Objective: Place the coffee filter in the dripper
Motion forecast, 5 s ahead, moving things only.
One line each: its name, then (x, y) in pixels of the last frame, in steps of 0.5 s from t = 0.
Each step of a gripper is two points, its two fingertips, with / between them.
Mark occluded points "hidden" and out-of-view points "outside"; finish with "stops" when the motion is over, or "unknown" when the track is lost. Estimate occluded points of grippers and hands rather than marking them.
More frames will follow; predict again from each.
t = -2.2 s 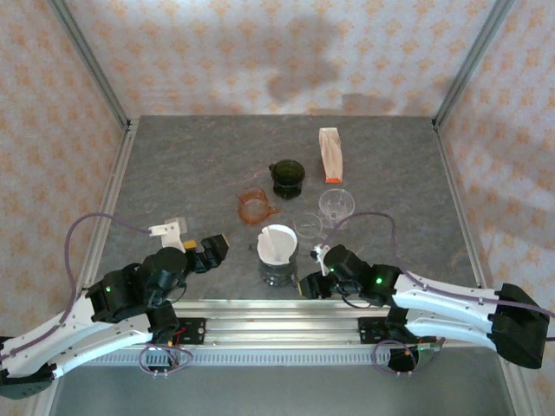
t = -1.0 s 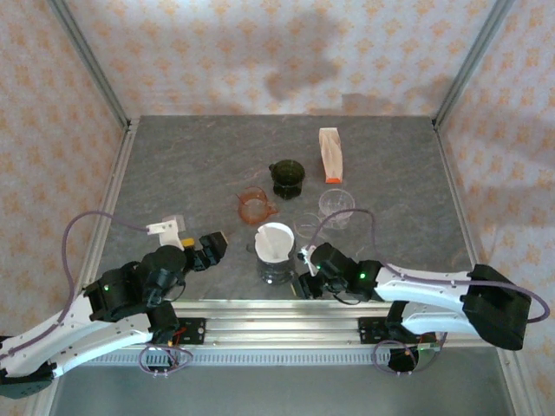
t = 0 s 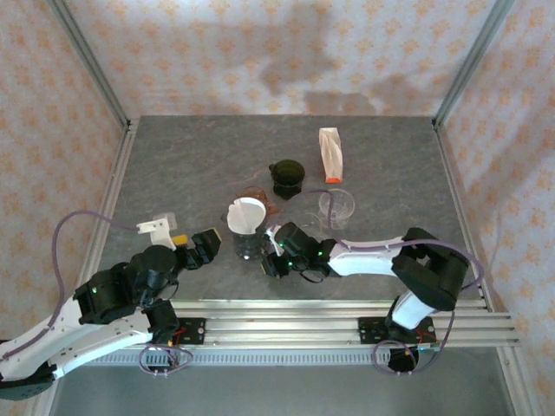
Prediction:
grey carafe with lined dripper: (247, 229) (234, 220) (220, 210) (216, 207) stops
clear glass server: (309, 231) (309, 231) (309, 231) (309, 231) (309, 231) (309, 231) (309, 231) (306, 237) (299, 253) (293, 263) (292, 264)
robot's right gripper: (265, 264)/(271, 261) (251, 246)/(257, 243) (236, 234)/(244, 231) (239, 240)/(251, 235) (262, 239)/(276, 235) (313, 224)/(330, 225) (318, 223)/(329, 224) (320, 226)/(320, 226) (307, 247)/(307, 247) (301, 254)/(304, 253) (300, 244)/(315, 242)

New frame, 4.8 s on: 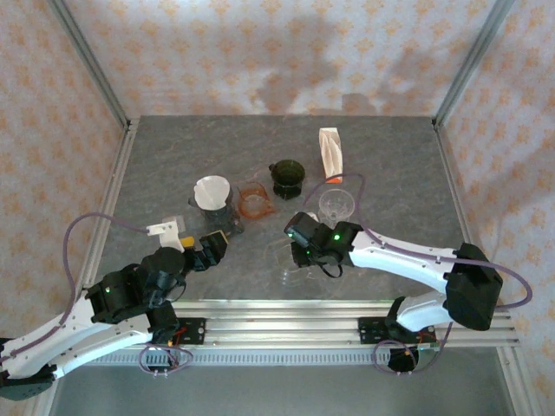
clear dripper: (336, 208) (336, 208) (336, 208) (333, 209) (327, 211) (315, 223) (299, 240) (290, 251) stops
robot's left gripper: (194, 238)/(222, 233) (194, 238)/(222, 233) (194, 239)/(222, 233) (195, 239)/(222, 233) (195, 239)/(222, 233) (194, 239)/(221, 234) (193, 240)/(220, 234) (193, 240)/(219, 234) (193, 240)/(220, 235) (204, 242)/(232, 239) (206, 242)/(234, 240)
robot's right gripper: (299, 254)/(305, 252) (329, 214)/(347, 218) (347, 204)/(361, 211) (348, 208)/(351, 209) (352, 208)/(352, 208) (318, 230)/(319, 230) (310, 244)/(310, 244) (307, 243)/(307, 243) (301, 240)/(317, 240) (328, 205)/(346, 207) (336, 163)/(346, 164)

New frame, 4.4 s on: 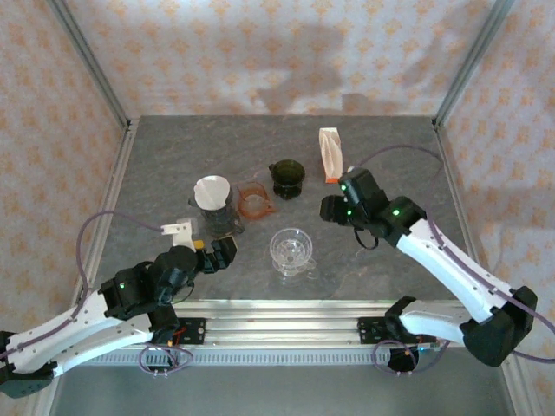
white paper coffee filter: hidden hidden hidden hidden hidden hidden hidden hidden (345, 166) (314, 212) (302, 239)
robot's left gripper: (203, 242)/(232, 238) (206, 242)/(234, 240) (209, 241)/(238, 239) (209, 240)/(238, 240) (208, 240)/(238, 239) (208, 240)/(238, 239) (208, 240)/(238, 238) (208, 240)/(238, 238) (209, 240)/(238, 239) (213, 241)/(242, 240) (218, 241)/(246, 240)
robot's right gripper: (326, 208)/(344, 210) (336, 165)/(346, 166) (328, 147)/(337, 148) (328, 142)/(335, 143) (328, 145)/(333, 146) (329, 146)/(331, 146) (330, 145)/(330, 145) (342, 137)/(342, 137) (344, 152)/(344, 152) (317, 207)/(317, 207) (308, 236)/(308, 236)

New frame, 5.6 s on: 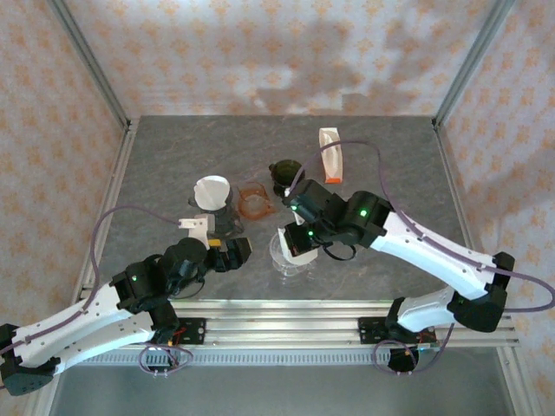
robot's left gripper: (221, 241)/(248, 240) (225, 241)/(252, 240) (228, 241)/(254, 241) (251, 240)/(269, 242) (255, 239)/(273, 241) (256, 240)/(273, 241) (259, 241)/(275, 243) stops
robot's right gripper: (290, 240)/(290, 240) (285, 247)/(285, 247) (278, 249)/(290, 244) (295, 231)/(311, 227) (300, 233)/(311, 229) (306, 232)/(308, 232) (306, 233)/(308, 232) (298, 237)/(315, 231) (303, 242)/(320, 236) (310, 242)/(314, 241) (311, 242)/(312, 241)

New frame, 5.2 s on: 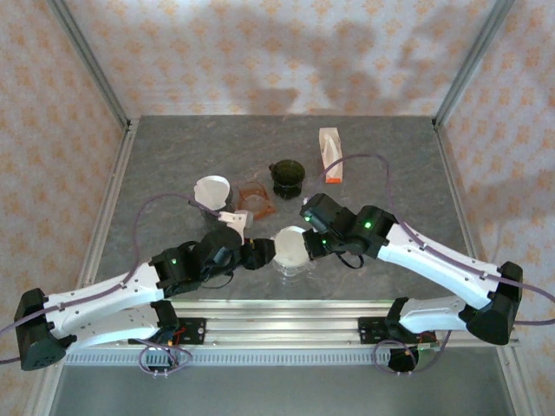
robot's right gripper: (311, 242)/(312, 242) (304, 244)/(321, 238) (292, 247)/(311, 239) (292, 248)/(311, 240) (293, 249)/(311, 241) (294, 251)/(312, 243) (294, 251)/(312, 243) (294, 251)/(312, 243) (296, 247)/(314, 239) (300, 238)/(319, 232) (309, 243)/(328, 238)

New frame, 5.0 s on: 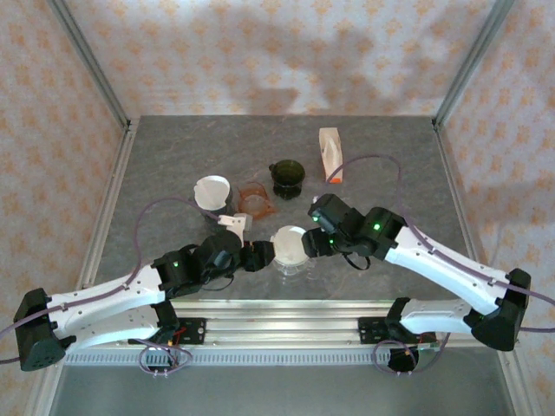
robot's left gripper: (259, 246)/(274, 246) (259, 246)/(273, 247) (254, 241)/(271, 241) (255, 239)/(277, 239) (260, 239)/(274, 240) (257, 240)/(278, 240) (255, 242)/(273, 242) (252, 239)/(274, 239) (230, 250)/(251, 247) (235, 270)/(254, 266) (252, 281)/(269, 278)
robot's right gripper: (310, 243)/(328, 238) (311, 245)/(329, 240) (308, 245)/(325, 240) (309, 244)/(324, 240) (308, 245)/(323, 241) (308, 246)/(323, 241) (308, 246)/(324, 242) (312, 243)/(331, 239) (324, 273)/(341, 268) (313, 280)/(328, 275) (310, 281)/(325, 276)

